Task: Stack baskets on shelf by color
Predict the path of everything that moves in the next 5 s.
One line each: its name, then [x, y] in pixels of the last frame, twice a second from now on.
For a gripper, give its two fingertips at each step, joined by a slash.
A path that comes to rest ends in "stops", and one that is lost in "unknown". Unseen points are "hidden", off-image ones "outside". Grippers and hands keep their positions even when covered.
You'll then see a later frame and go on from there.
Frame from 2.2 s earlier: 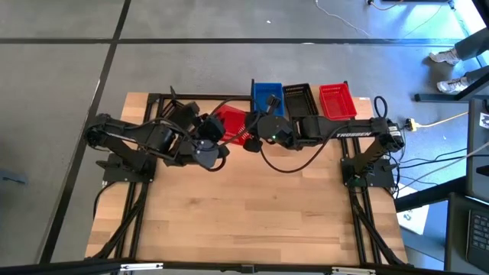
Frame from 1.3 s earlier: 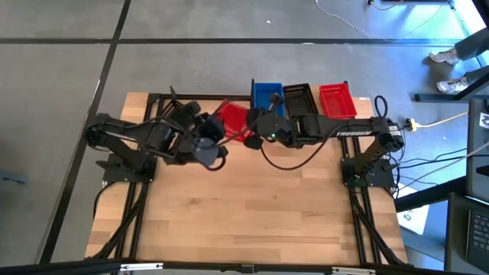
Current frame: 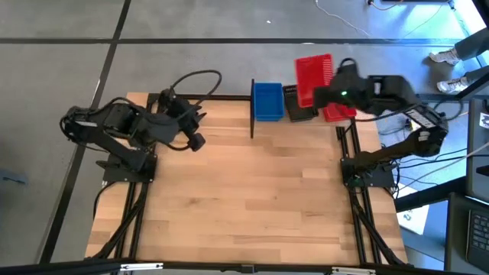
red plastic basket: [315, 80] [341, 82] [338, 91] [339, 94] [338, 97] [336, 100] stops
robot's left gripper: [203, 107]/[207, 113] [207, 111]/[210, 116] [208, 114]/[211, 120] [208, 114]/[211, 119] [208, 114]/[211, 119] [208, 114]/[211, 119] [208, 114]/[211, 119] [186, 110]/[190, 113] [186, 121]/[190, 123] stops
robot's right gripper: [326, 87]/[326, 87] [349, 94]/[349, 94] [351, 100]/[351, 100] [351, 101]/[351, 101] [351, 101]/[351, 101] [348, 100]/[352, 100] [350, 88]/[354, 88] [333, 93]/[335, 91] [330, 108]/[330, 105] [320, 120]/[320, 115] [305, 119]/[305, 115]

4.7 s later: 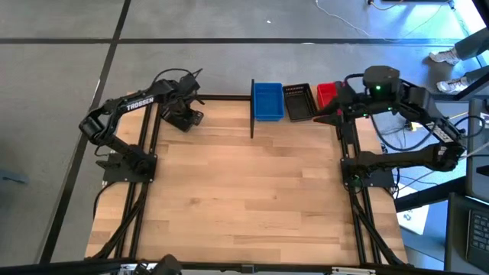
black plastic basket: [180, 116] [180, 116] [180, 116] [180, 114] [187, 103] [202, 104] [218, 116] [224, 121] [225, 124] stops
robot's left gripper: [187, 118]/[190, 120] [190, 123]/[193, 124] [189, 124]/[193, 126] [188, 126]/[190, 127] [194, 120]/[194, 120] [206, 120]/[206, 120] [212, 129]/[212, 129] [214, 131]/[214, 131] [215, 135]/[215, 135] stops
robot's right gripper: [313, 120]/[312, 116] [302, 120]/[302, 115] [300, 120]/[300, 116] [300, 120]/[300, 116] [300, 120]/[300, 116] [295, 104]/[297, 100] [274, 103]/[275, 98] [246, 119]/[246, 114] [242, 115]/[243, 110] [243, 115]/[244, 110] [241, 118]/[242, 114]

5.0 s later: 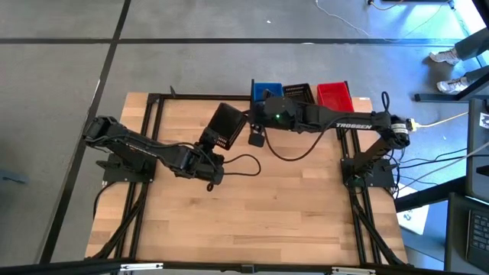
black plastic basket: [227, 127] [227, 128] [227, 127] [228, 127] [229, 126] [230, 125] [231, 125] [232, 126] [238, 125] [267, 114] [291, 104]
robot's left gripper: [215, 136]/[215, 136] [216, 137]/[216, 137] [217, 138]/[217, 138] [217, 136]/[217, 136] [219, 135]/[219, 136] [218, 131]/[218, 133] [225, 145]/[224, 148] [229, 147]/[228, 150] [230, 150]/[229, 153] [223, 138]/[223, 142] [220, 135]/[220, 139]
robot's right gripper: [241, 118]/[242, 114] [240, 117]/[241, 114] [241, 116]/[241, 116] [241, 116]/[241, 116] [241, 116]/[241, 115] [242, 114]/[242, 113] [243, 114]/[243, 113] [244, 113]/[245, 113] [251, 110]/[251, 110] [276, 101]/[276, 101] [301, 85]/[301, 85]

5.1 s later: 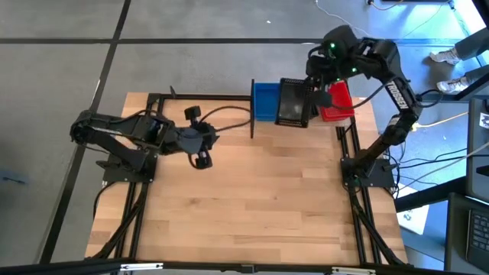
robot's left gripper: [219, 132]/[220, 136] [220, 129]/[221, 133] [220, 129]/[221, 134] [220, 129]/[221, 134] [220, 127]/[221, 131] [219, 122]/[220, 126] stops
robot's right gripper: [303, 84]/[303, 84] [314, 78]/[314, 77] [307, 82]/[307, 82] [307, 80]/[307, 79] [308, 80]/[307, 80] [306, 79]/[306, 74] [303, 78]/[303, 74] [299, 77]/[299, 76] [294, 82]/[294, 82] stops

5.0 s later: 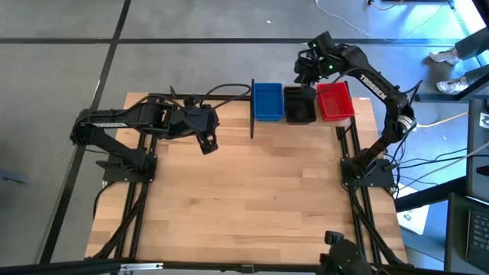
robot's left gripper: [218, 119]/[220, 123] [212, 123]/[213, 127] [195, 117]/[195, 117] [179, 130]/[179, 130] [177, 144]/[177, 144] [175, 152]/[175, 152] [174, 152]/[174, 152] [185, 158]/[185, 158] [188, 160]/[188, 160] [189, 164]/[189, 164] [189, 164]/[189, 164]
robot's right gripper: [295, 82]/[295, 82] [297, 85]/[297, 85] [326, 109]/[326, 109] [335, 126]/[335, 126] [332, 138]/[332, 138] [335, 145]/[335, 145] [336, 148]/[336, 148] [319, 153]/[319, 153] [311, 158]/[311, 158] [311, 163]/[311, 163] [311, 163]/[311, 163]

